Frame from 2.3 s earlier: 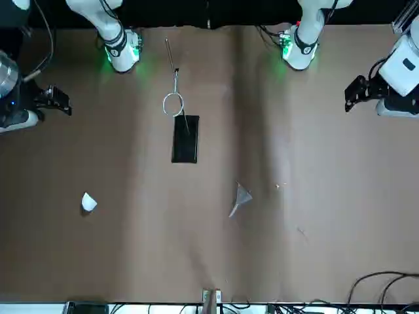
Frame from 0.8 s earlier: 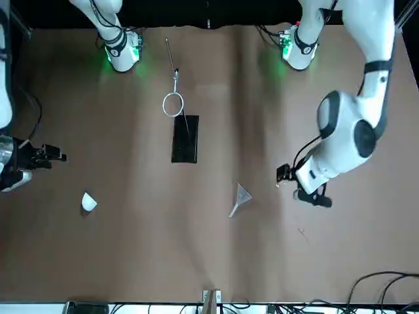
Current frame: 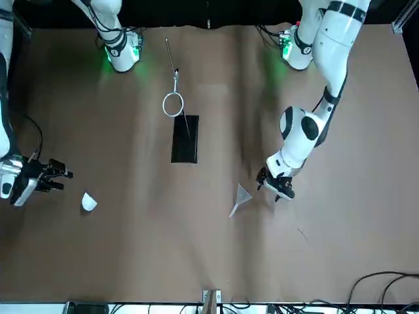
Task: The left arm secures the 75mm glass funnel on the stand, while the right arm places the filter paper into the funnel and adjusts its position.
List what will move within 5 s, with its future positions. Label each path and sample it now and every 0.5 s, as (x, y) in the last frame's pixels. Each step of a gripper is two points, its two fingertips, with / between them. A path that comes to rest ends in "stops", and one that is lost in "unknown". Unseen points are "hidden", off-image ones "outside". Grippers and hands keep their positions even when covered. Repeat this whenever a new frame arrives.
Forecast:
white filter paper cone: (88, 203) (88, 203) (88, 203) (88, 203) (88, 201) (87, 199) (84, 195) (76, 179) (72, 160) (76, 150) (76, 148)
left gripper: (73, 175)/(64, 187) (79, 183)/(71, 195) (85, 194)/(77, 204) (88, 197)/(82, 206) (86, 199)/(83, 205) (84, 200)/(83, 203) (81, 196)/(81, 199) (73, 181)/(72, 183) (68, 162)/(68, 165) (73, 151)/(73, 154) (73, 148)/(73, 151)
right gripper: (258, 190)/(276, 201) (252, 189)/(269, 201) (249, 190)/(267, 202) (249, 191)/(267, 202) (249, 195)/(266, 198) (249, 199)/(262, 196) (244, 202)/(252, 197) (242, 201)/(249, 198) stops

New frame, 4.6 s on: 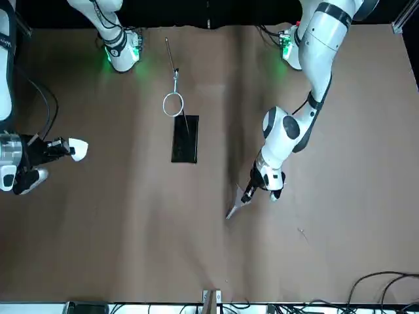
clear funnel: (240, 200) (240, 201) (239, 201) (239, 201) (238, 189) (237, 176) (237, 154) (236, 130) (234, 113) (234, 101) (233, 96)
right gripper: (243, 201)/(247, 200) (243, 201)/(247, 200) (243, 201)/(247, 200) (243, 200)/(246, 200) (242, 190)/(245, 191) (241, 179)/(244, 181) (241, 159)/(244, 161) (241, 135)/(243, 138) (240, 117)/(242, 121) (240, 105)/(242, 108) (238, 98)/(240, 102)

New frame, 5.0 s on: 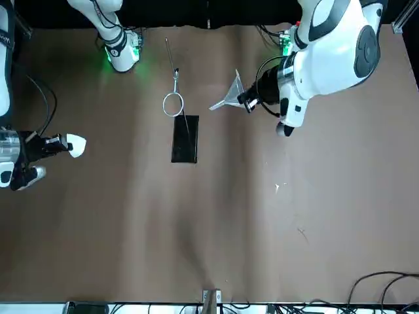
clear funnel: (233, 96) (236, 99) (236, 101) (232, 100) (230, 106) (225, 117) (214, 121) (193, 109) (181, 97) (175, 89) (173, 85)
right gripper: (238, 98)/(240, 102) (240, 97)/(241, 101) (240, 97)/(240, 101) (237, 95)/(238, 99) (234, 96)/(236, 99) (227, 101)/(229, 104) (216, 102)/(219, 106) (198, 91)/(200, 95) (188, 82)/(191, 86) (184, 77)/(186, 82) (182, 76)/(184, 80)

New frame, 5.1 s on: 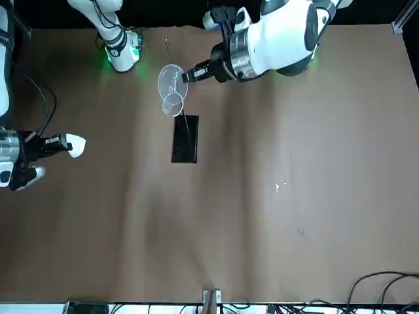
white filter paper cone: (76, 145) (76, 145) (79, 138) (95, 121) (115, 106) (129, 96) (133, 91) (140, 89) (152, 87) (156, 92) (156, 93)
clear funnel: (172, 85) (173, 88) (172, 91) (173, 92) (171, 91) (171, 91) (171, 93) (171, 95) (172, 97) (172, 101) (172, 101)
left gripper: (72, 145)/(73, 149) (72, 145)/(73, 149) (75, 139)/(75, 143) (91, 122)/(91, 125) (111, 106)/(111, 110) (125, 96)/(125, 101) (129, 91)/(129, 95) (136, 89)/(136, 94) (148, 87)/(148, 92) (152, 92)/(152, 97) (152, 93)/(153, 97)
right gripper: (182, 76)/(183, 80) (182, 79)/(183, 84) (181, 82)/(183, 87) (182, 84)/(183, 89) (180, 83)/(181, 88) (179, 83)/(181, 88) (179, 85)/(181, 90) (179, 87)/(180, 92) (179, 90)/(180, 94) stops

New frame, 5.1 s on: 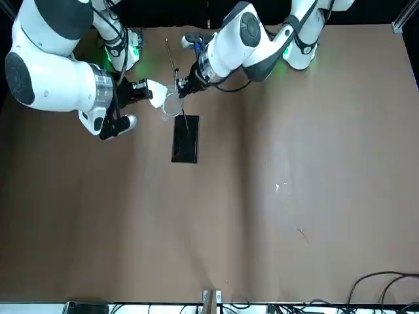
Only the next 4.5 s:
white filter paper cone: (156, 93) (157, 95) (160, 98) (166, 100) (173, 103) stops
left gripper: (152, 93)/(153, 97) (152, 95)/(153, 100) (155, 97)/(156, 102) (161, 99)/(162, 104) (162, 103)/(163, 110) (142, 117)/(143, 123) (93, 137)/(93, 142) (74, 131)/(74, 136) (71, 125)/(70, 131) (71, 123)/(71, 129)
right gripper: (179, 93)/(180, 97) (177, 95)/(181, 98) (176, 99)/(182, 100) (182, 107)/(185, 113) (195, 120)/(201, 124) (212, 125)/(223, 128) (237, 126)/(245, 129) (257, 120)/(262, 124) (278, 109)/(282, 114) (310, 103)/(313, 107)

